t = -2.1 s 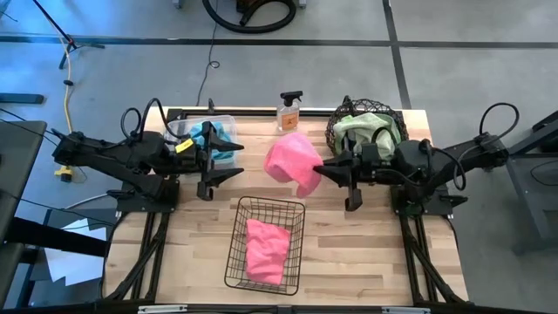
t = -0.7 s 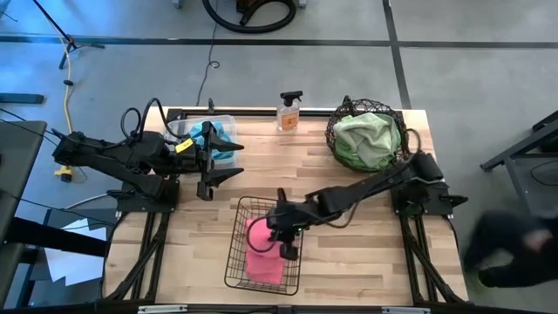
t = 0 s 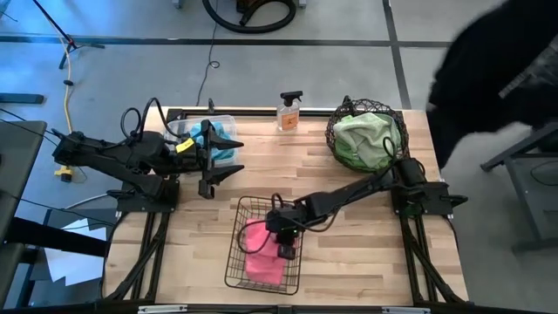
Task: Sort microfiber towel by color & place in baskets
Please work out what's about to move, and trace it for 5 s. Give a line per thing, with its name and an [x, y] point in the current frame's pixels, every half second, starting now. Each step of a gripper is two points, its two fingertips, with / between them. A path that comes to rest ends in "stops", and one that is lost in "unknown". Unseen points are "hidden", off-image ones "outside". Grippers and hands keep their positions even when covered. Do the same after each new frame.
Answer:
robot's left gripper: [244, 146]/[244, 166] [244, 146]/[244, 166] [244, 146]/[244, 166] [243, 142]/[245, 162] [243, 142]/[245, 162] [243, 142]/[245, 162] [245, 148]/[245, 167] [245, 150]/[245, 165] [245, 163]/[245, 163] [236, 166]/[236, 166] [228, 170]/[228, 170]
robot's right gripper: [275, 242]/[275, 239] [276, 249]/[275, 233] [279, 231]/[275, 213] [299, 200]/[297, 180] [309, 193]/[310, 175] [305, 185]/[309, 171] [301, 165]/[302, 146] [304, 165]/[305, 149] [330, 161]/[330, 161] [337, 166]/[337, 165] [337, 167]/[337, 167]

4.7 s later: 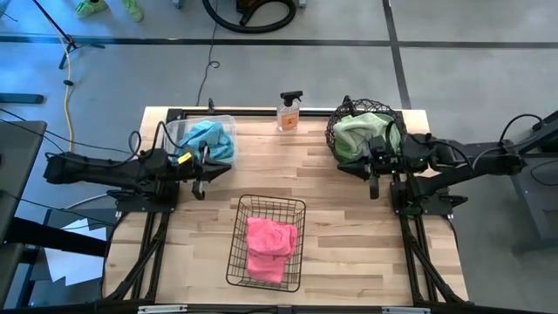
robot's left gripper: [232, 167]/[232, 167] [227, 172]/[227, 172] [228, 173]/[228, 173] [228, 173]/[228, 173] [228, 173]/[228, 173] [228, 173]/[228, 173] [228, 173]/[228, 173] [228, 173]/[228, 173] [225, 175]/[225, 175] [221, 180]/[220, 180] [221, 180]/[221, 180]
robot's right gripper: [337, 167]/[337, 167] [337, 167]/[337, 167] [348, 170]/[348, 170] [363, 176]/[363, 176] [359, 184]/[359, 184] [351, 192]/[351, 192] stops

